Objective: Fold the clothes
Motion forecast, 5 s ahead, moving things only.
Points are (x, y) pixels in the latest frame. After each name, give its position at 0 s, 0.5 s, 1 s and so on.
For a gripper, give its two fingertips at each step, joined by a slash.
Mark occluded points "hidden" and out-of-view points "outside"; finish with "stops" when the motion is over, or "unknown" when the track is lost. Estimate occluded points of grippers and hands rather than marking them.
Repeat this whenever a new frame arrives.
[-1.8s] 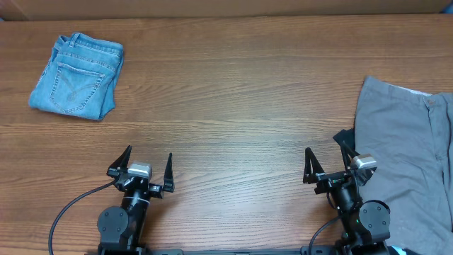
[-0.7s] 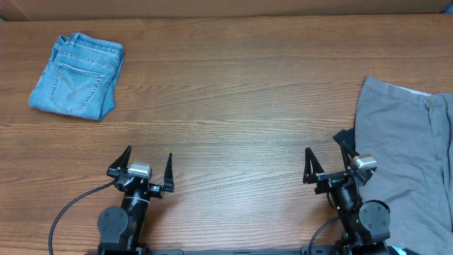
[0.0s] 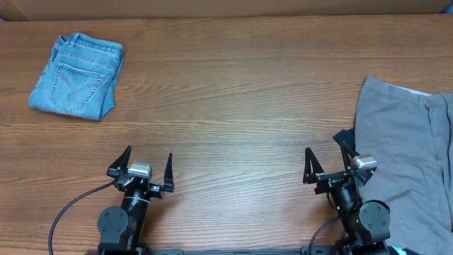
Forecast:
robot's left gripper: (132, 147)/(170, 154) (132, 147)/(170, 154) (132, 147)/(170, 154) (132, 147)/(170, 154) (132, 147)/(170, 154) (137, 148)/(172, 153) (113, 146)/(153, 144) (124, 127)/(162, 121) (135, 127)/(171, 122) (135, 128)/(172, 124) (136, 131)/(172, 126)
robot's right gripper: (308, 149)/(341, 143) (308, 149)/(341, 143) (308, 149)/(341, 143) (308, 149)/(341, 143) (308, 149)/(341, 143) (302, 152)/(333, 144) (304, 144)/(337, 142) (299, 88)/(332, 96) (366, 74)/(386, 92) (362, 88)/(379, 100) (372, 98)/(372, 99)

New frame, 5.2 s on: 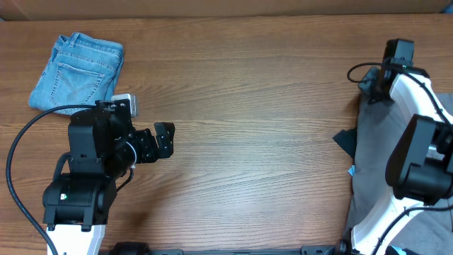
gray shorts: (412, 167) (362, 135) (355, 137) (348, 139) (340, 140) (329, 140) (274, 135) (209, 129) (196, 127) (201, 127) (220, 123)
robot's left gripper: (136, 131)/(172, 126) (136, 131)/(172, 126) (147, 109)/(184, 108) (225, 87)/(253, 93) (239, 94)/(257, 96) (243, 101)/(243, 101) (116, 97)/(128, 92) (124, 103)/(139, 98) (147, 101)/(162, 97) (148, 104)/(163, 100) (144, 103)/(164, 99)
robot's right gripper: (374, 87)/(374, 87) (281, 66)/(286, 67) (277, 56)/(307, 61) (316, 77)/(349, 86) (316, 87)/(348, 96) (321, 92)/(354, 102) (346, 87)/(379, 104) (304, 83)/(328, 95) (275, 87)/(291, 96) (309, 64)/(309, 64) (342, 69)/(350, 83)

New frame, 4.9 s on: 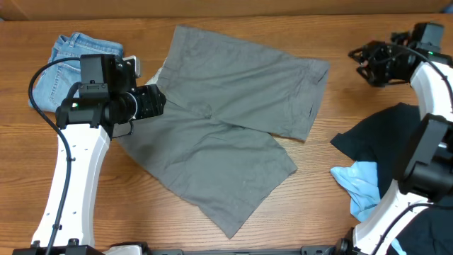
gray shorts: (220, 123) (220, 123) (238, 120) (248, 119) (251, 119) (228, 129) (213, 136) (213, 136) (217, 136) (234, 134) (247, 132)
robot's left gripper: (145, 103)/(164, 99) (136, 104)/(159, 99) (135, 104)/(158, 100) (134, 106)/(159, 102) (148, 128)/(167, 126) (132, 154)/(132, 154) (116, 161)/(127, 154) (110, 136)/(129, 125) (148, 122)/(166, 118) (154, 120)/(173, 117) (150, 120)/(169, 119)
robot's right gripper: (348, 56)/(356, 69) (299, 120)/(315, 130) (319, 119)/(320, 119) (354, 97)/(366, 110) (339, 77)/(353, 89) (328, 74)/(345, 85) (312, 93)/(331, 102) (297, 118)/(314, 127) (297, 122)/(302, 124) (340, 92)/(343, 94) (328, 103)/(344, 115)

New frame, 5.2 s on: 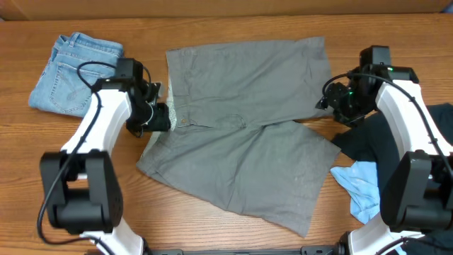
gray shorts: (247, 132) (247, 132) (228, 137) (227, 137) (231, 131) (234, 127) (234, 127) (234, 127) (234, 127) (234, 120) (239, 113)
robot's left gripper: (155, 127)/(169, 126) (164, 138)/(164, 138) (139, 139)/(140, 139) (134, 137)/(143, 135) (135, 141)/(143, 139) (111, 147)/(126, 141) (136, 192)/(146, 185) (145, 185)/(145, 184) (145, 185)/(145, 184) (146, 191)/(146, 191) (134, 175)/(134, 175)
robot's right gripper: (317, 107)/(334, 118) (316, 110)/(333, 121) (315, 115)/(335, 128) (310, 151)/(317, 156) (327, 119)/(334, 124) (334, 115)/(349, 125) (329, 128)/(347, 141) (309, 179)/(327, 196) (305, 201)/(316, 214) (313, 185)/(314, 185) (343, 124)/(343, 124)

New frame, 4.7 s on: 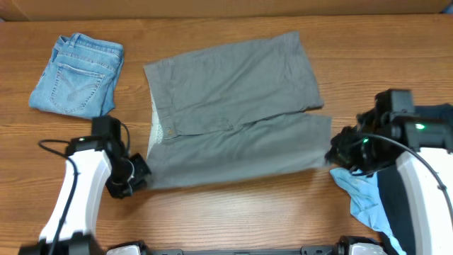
gray shorts: (234, 115) (243, 111) (245, 110) (243, 111) (245, 110) (242, 110) (240, 113) (246, 113) (250, 113) (246, 113) (256, 113)
robot's left gripper: (143, 187)/(144, 186) (126, 168)/(126, 168) (122, 135)/(122, 135) (144, 111)/(144, 111) (145, 118)/(145, 118) (139, 122)/(139, 121) (135, 132)/(135, 132) (136, 152)/(136, 152) (148, 133)/(149, 133) (146, 143)/(147, 143) (134, 170)/(134, 170)
robot's right gripper: (328, 158)/(328, 158) (349, 113)/(349, 113) (341, 73)/(341, 73) (322, 56)/(322, 56) (316, 51)/(316, 51) (316, 49)/(316, 49) (324, 61)/(324, 61) (349, 73)/(349, 73) (329, 50)/(329, 50) (321, 61)/(321, 61) (371, 81)/(372, 81)

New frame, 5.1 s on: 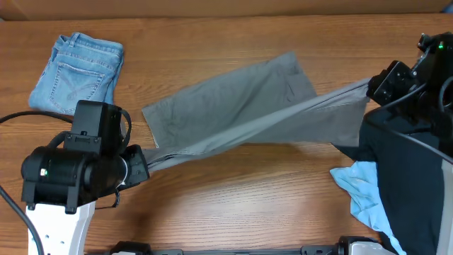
gray shorts: (258, 113) (254, 115) (249, 117) (248, 117) (247, 118) (228, 130) (214, 138) (214, 135) (214, 135) (228, 132) (236, 130)
robot's left gripper: (135, 172)/(135, 172) (150, 146)/(150, 146) (126, 142)/(148, 135) (133, 154)/(158, 146) (166, 158)/(172, 156) (127, 177)/(129, 177) (125, 177)/(128, 176) (116, 180)/(133, 175) (112, 180)/(135, 172) (111, 179)/(135, 171) (132, 159)/(159, 145)
robot's right gripper: (373, 81)/(373, 81) (338, 51)/(338, 51) (324, 36)/(342, 51) (338, 79)/(359, 94) (332, 86)/(352, 101) (293, 97)/(315, 107) (269, 101)/(269, 101) (303, 78)/(314, 92) (280, 134)/(298, 142) (300, 139)/(300, 139) (313, 138)/(314, 138)

